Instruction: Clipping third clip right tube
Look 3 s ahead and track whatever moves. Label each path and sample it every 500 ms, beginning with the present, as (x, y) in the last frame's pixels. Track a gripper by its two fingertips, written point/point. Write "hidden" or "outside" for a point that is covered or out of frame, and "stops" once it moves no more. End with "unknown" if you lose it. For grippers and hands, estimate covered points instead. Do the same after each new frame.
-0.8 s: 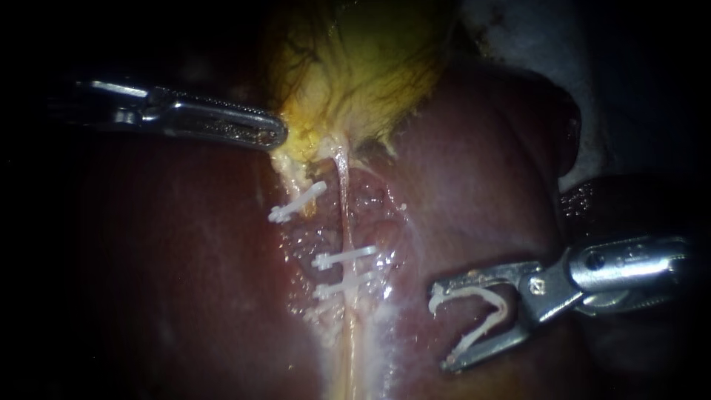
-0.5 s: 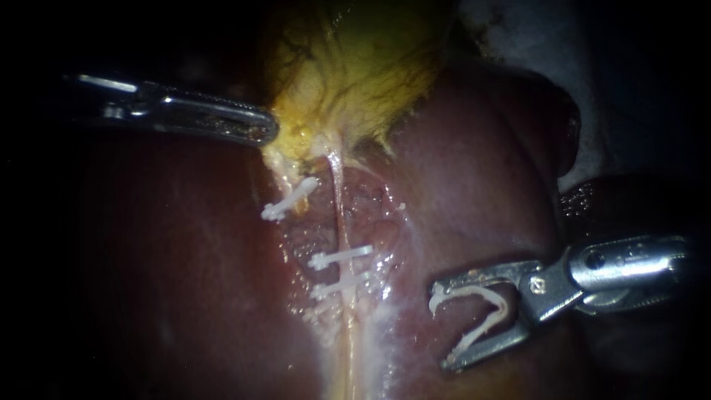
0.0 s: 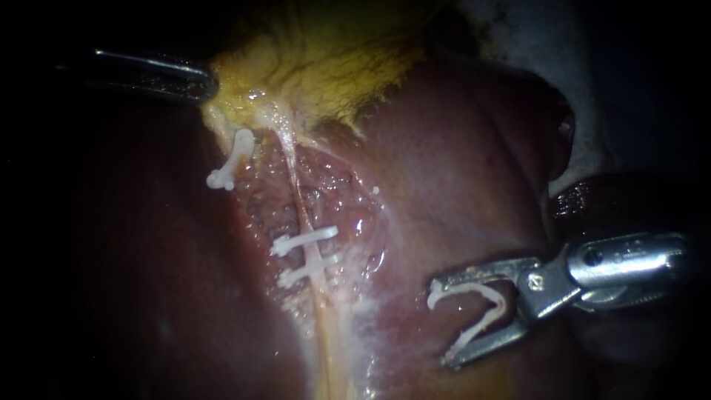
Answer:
white surgical clip: (470, 318) (432, 253) (397, 210) (364, 199) (328, 198) (310, 202) (292, 207)
left gripper: (217, 81)/(214, 91) (221, 85)/(219, 95) (224, 89)/(222, 99) (225, 91)/(223, 101) stops
right gripper: (430, 286)/(443, 364) (392, 226)/(410, 301) (359, 187)/(376, 254) (331, 181)/(341, 235) (296, 185)/(305, 225) (275, 190)/(285, 227) (256, 197)/(267, 229)

